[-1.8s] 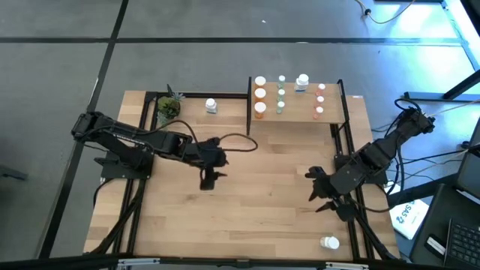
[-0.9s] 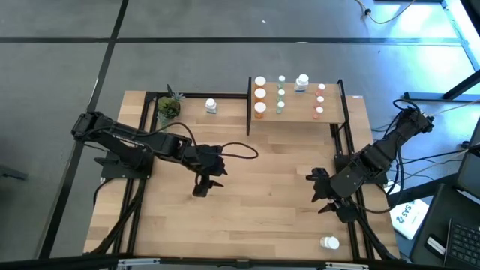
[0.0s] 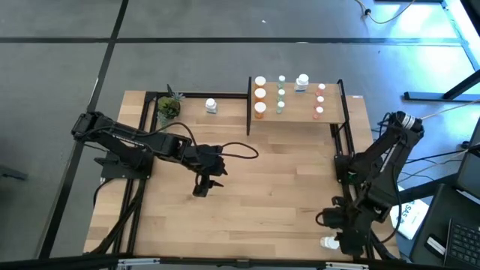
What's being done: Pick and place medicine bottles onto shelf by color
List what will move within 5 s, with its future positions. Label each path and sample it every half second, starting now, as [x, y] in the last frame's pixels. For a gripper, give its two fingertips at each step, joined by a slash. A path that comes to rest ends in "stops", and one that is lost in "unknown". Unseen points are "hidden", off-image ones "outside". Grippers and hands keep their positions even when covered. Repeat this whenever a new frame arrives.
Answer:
robot's right gripper: [336, 240]/[333, 229] [338, 243]/[336, 232] [338, 244]/[335, 233] [336, 244]/[334, 232] [335, 243]/[333, 232] [335, 243]/[333, 232] [337, 246]/[333, 229] [338, 250]/[337, 233] [338, 250]/[337, 233] stops

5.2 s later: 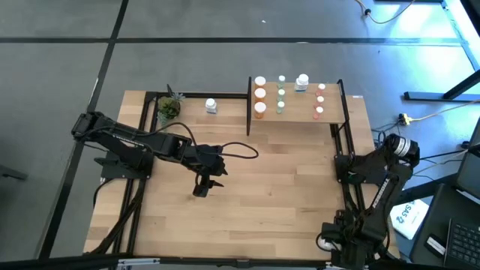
white medicine bottle: [329, 243] hidden hidden hidden [306, 205] [301, 171] [301, 146] [301, 122] [301, 97] stops
robot's left gripper: [227, 175]/[223, 186] [227, 175]/[223, 186] [227, 175]/[223, 186] [227, 175]/[223, 186] [227, 175]/[223, 186] [227, 175]/[223, 186] [227, 175]/[224, 186] [228, 176]/[226, 186] [231, 167]/[230, 177] [231, 164]/[231, 174] [233, 157]/[234, 167]
robot's right gripper: [333, 251]/[334, 231] [330, 249]/[331, 229] [329, 246]/[330, 232] [320, 242]/[321, 233] [306, 213]/[307, 204] [302, 178]/[303, 169] [298, 142]/[298, 132] [291, 113]/[290, 104] [302, 103]/[302, 95] [303, 99]/[303, 91] [300, 100]/[300, 92]

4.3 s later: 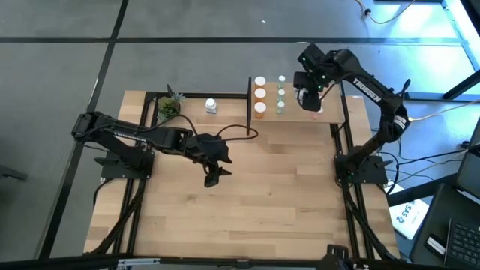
robot's left gripper: [231, 164]/[231, 174] [231, 164]/[231, 174] [232, 147]/[235, 157] [232, 148]/[235, 158] [232, 148]/[235, 158] [232, 148]/[235, 158] [232, 149]/[235, 160] [232, 149]/[235, 160] [232, 149]/[235, 160] [232, 149]/[234, 160] [226, 140]/[227, 150]
robot's right gripper: [303, 99]/[304, 91] [301, 98]/[301, 90] [299, 101]/[299, 94] [300, 102]/[300, 94] [300, 103]/[300, 93] [303, 97]/[303, 87] [300, 101]/[300, 91] [301, 100]/[301, 90] [301, 98]/[301, 87] [304, 93]/[305, 81] [301, 107]/[300, 94]

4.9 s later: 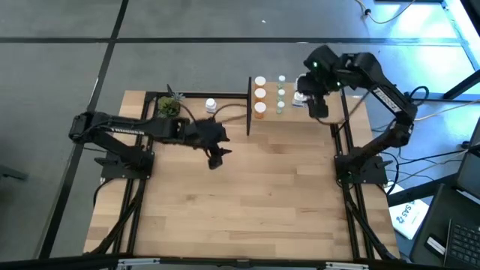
robot's left gripper: [229, 143]/[232, 153] [211, 121]/[212, 130] [207, 111]/[208, 120] [206, 111]/[207, 120] [206, 111]/[207, 120] [206, 110]/[207, 119] [206, 110]/[207, 119] [205, 109]/[207, 118] [209, 99]/[211, 115] [208, 94]/[211, 108] [209, 95]/[211, 109]
robot's right gripper: [303, 102]/[302, 89] [298, 128]/[295, 115] [297, 139]/[295, 125] [293, 138]/[294, 125] [286, 135]/[286, 121] stops

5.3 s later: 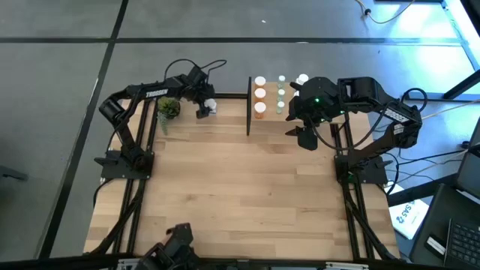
white medicine bottle: [211, 106] [211, 107] [211, 108] [211, 109] [211, 109] [211, 109] [213, 113] [216, 119] [217, 127] [220, 142] [223, 157]
robot's left gripper: [210, 97]/[212, 111] [211, 104]/[212, 118] [211, 105]/[212, 118] [215, 103]/[216, 117] [213, 102]/[215, 115] [212, 106]/[214, 114] [214, 110]/[215, 118] [217, 116]/[217, 123] [219, 124]/[220, 131] [225, 148]/[226, 156] [226, 157]/[228, 164]

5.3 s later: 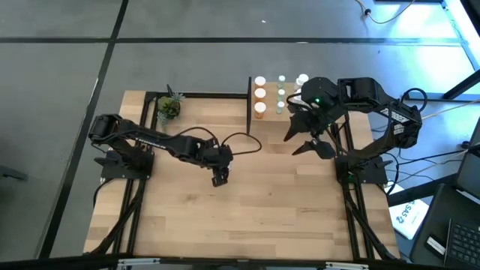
white medicine bottle: [225, 166] [223, 178] [222, 183] hidden hidden hidden hidden [221, 187] stops
robot's left gripper: [225, 161]/[227, 169] [224, 171]/[226, 179] [222, 175]/[224, 183] [222, 179]/[224, 187] [222, 181]/[224, 189] [221, 178]/[225, 192] [223, 176]/[226, 191] [220, 170]/[222, 186] [203, 165]/[205, 182] [195, 169]/[197, 187] [190, 173]/[193, 191]
robot's right gripper: [292, 155]/[284, 142] [292, 155]/[284, 142] [292, 155]/[284, 142] [291, 154]/[283, 141] [290, 154]/[282, 141] [290, 154]/[282, 141] [290, 154]/[282, 141] [290, 154]/[282, 141] [286, 150]/[279, 136] [281, 151]/[273, 137] [250, 172]/[244, 159]

